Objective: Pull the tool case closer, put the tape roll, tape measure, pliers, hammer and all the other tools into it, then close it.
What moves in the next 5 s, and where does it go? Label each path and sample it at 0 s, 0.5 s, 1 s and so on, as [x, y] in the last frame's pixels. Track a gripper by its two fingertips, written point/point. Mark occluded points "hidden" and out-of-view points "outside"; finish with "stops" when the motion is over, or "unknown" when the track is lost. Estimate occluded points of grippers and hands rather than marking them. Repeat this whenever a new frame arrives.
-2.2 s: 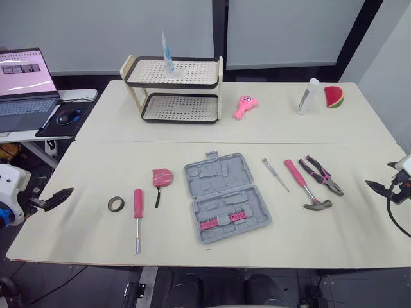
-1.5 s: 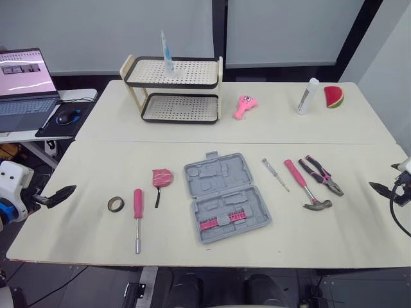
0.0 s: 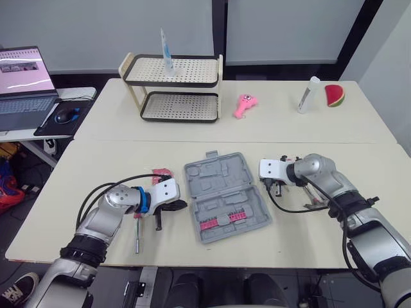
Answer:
grey plastic tool case: [227, 197] [233, 200] [241, 214] [248, 227] [252, 236] stops
left gripper: [187, 205]/[185, 202] [199, 202]/[197, 200] [209, 208]/[206, 206] [216, 219]/[213, 217] [220, 228]/[217, 226] [220, 228]/[218, 226] [167, 217]/[157, 211] [113, 206]/[96, 195] [96, 205]/[78, 192] [104, 210]/[89, 196] [112, 211]/[101, 197]
right gripper: [261, 180]/[262, 177] [257, 188]/[258, 185] [268, 206]/[269, 204] [278, 223]/[279, 220] [284, 234]/[286, 231] [289, 234]/[290, 231] [319, 220]/[327, 210] [349, 206]/[363, 190] [327, 201]/[340, 178] [271, 201]/[278, 171] [226, 202]/[229, 167]

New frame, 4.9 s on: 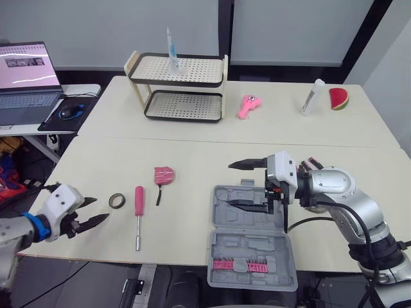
black tape roll: [117, 201] [123, 188] [130, 175] [168, 179] [217, 190] [223, 192] stops
left gripper: [110, 214]/[98, 199] [121, 199]/[113, 188] [133, 184]/[129, 178] [172, 186]/[170, 182] [219, 197]/[217, 192] [225, 199]/[224, 194] [226, 201]/[225, 195] [227, 202]/[227, 193] [226, 201]/[226, 194] stops
right gripper: [225, 201]/[228, 166] [228, 203]/[231, 168] [230, 204]/[234, 169] [232, 206]/[239, 173] [235, 208]/[244, 176] stops

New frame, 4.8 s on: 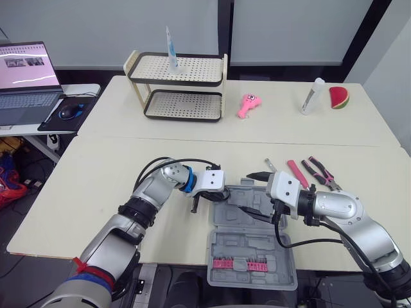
left gripper: [226, 199]/[225, 194] [227, 197]/[229, 187] [229, 197]/[230, 185] [230, 198]/[228, 187] [154, 188]/[148, 165] [141, 191]/[130, 169] [142, 198]/[127, 178] [147, 202]/[127, 186] [162, 196]/[140, 187] [177, 191]/[153, 187] [168, 189]/[164, 188]
right gripper: [238, 206]/[246, 176] [238, 206]/[246, 176] [238, 207]/[246, 177] [239, 209]/[247, 178] [305, 193]/[315, 165] [294, 188]/[304, 160] [265, 186]/[272, 156] [241, 184]/[247, 152] [243, 182]/[250, 150] [244, 179]/[253, 148] [245, 178]/[254, 147]

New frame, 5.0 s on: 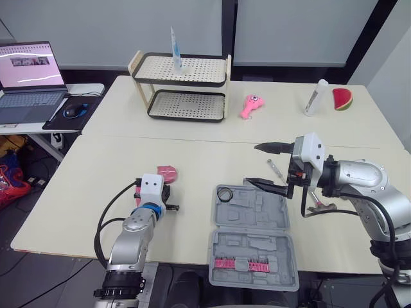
pink tape measure: [166, 176] [166, 175] [175, 207] [175, 223] [175, 223] [174, 224] [174, 225] [173, 225] [191, 199] [223, 193] [234, 189]
left gripper: [168, 189]/[164, 188] [164, 189]/[161, 188] [176, 225]/[173, 222] [169, 246]/[166, 238] [161, 256]/[155, 228] [168, 249]/[164, 222] [175, 243]/[172, 216] [177, 238]/[174, 214] [193, 213]/[192, 185] [224, 207]/[226, 178] [235, 204]/[237, 174]
right gripper: [245, 178]/[254, 147] [245, 179]/[254, 148] [249, 194]/[255, 161] [248, 211]/[252, 176] [247, 213]/[250, 178] [247, 215]/[250, 180] [246, 217]/[249, 182] [246, 216]/[248, 180] [259, 206]/[263, 177] [249, 197]/[257, 185] [231, 194]/[240, 188]

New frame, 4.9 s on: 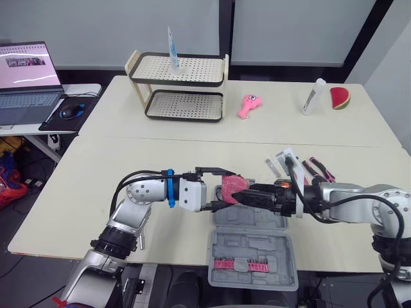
pink tape measure: [234, 189] [234, 189] [276, 205] [309, 230] [312, 239] [312, 239] [312, 239] [312, 239] [309, 240] [311, 230] [294, 208]
left gripper: [234, 204]/[237, 174] [235, 205]/[237, 173] [230, 220]/[233, 183] [234, 237]/[235, 195] [239, 242]/[238, 200] [242, 242]/[242, 200] [244, 249]/[244, 206] [242, 256]/[243, 212] [240, 254]/[241, 212] [237, 241]/[237, 200] [238, 222]/[236, 182]
right gripper: [231, 195]/[241, 188] [230, 191]/[238, 189] [273, 204]/[279, 204] [306, 228]/[310, 229] [311, 236]/[315, 238] [323, 244]/[328, 234] [325, 256]/[323, 227] [315, 255]/[311, 224] [311, 254]/[307, 226] [313, 242]/[310, 216] [296, 220]/[294, 196]

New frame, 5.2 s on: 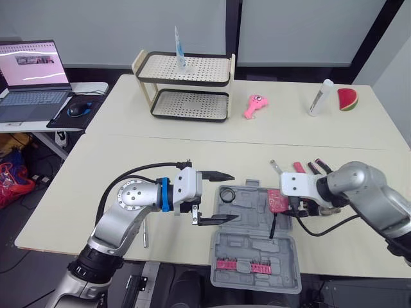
left gripper: [239, 216]/[236, 178] [238, 219]/[234, 182] [239, 219]/[234, 182] [236, 221]/[232, 184] [236, 218]/[233, 181] [237, 214]/[235, 178] [237, 213]/[236, 177] [237, 214]/[236, 177] [231, 212]/[229, 176] [202, 198]/[196, 166] [184, 190]/[176, 160]
right gripper: [281, 213]/[280, 191] [275, 211]/[274, 189] [276, 212]/[275, 191] [274, 215]/[272, 187] [268, 203]/[268, 175] [268, 195]/[269, 181] [267, 194]/[269, 185] [267, 197]/[268, 189] [270, 197]/[271, 189] [288, 187]/[291, 176] [299, 180]/[302, 167]

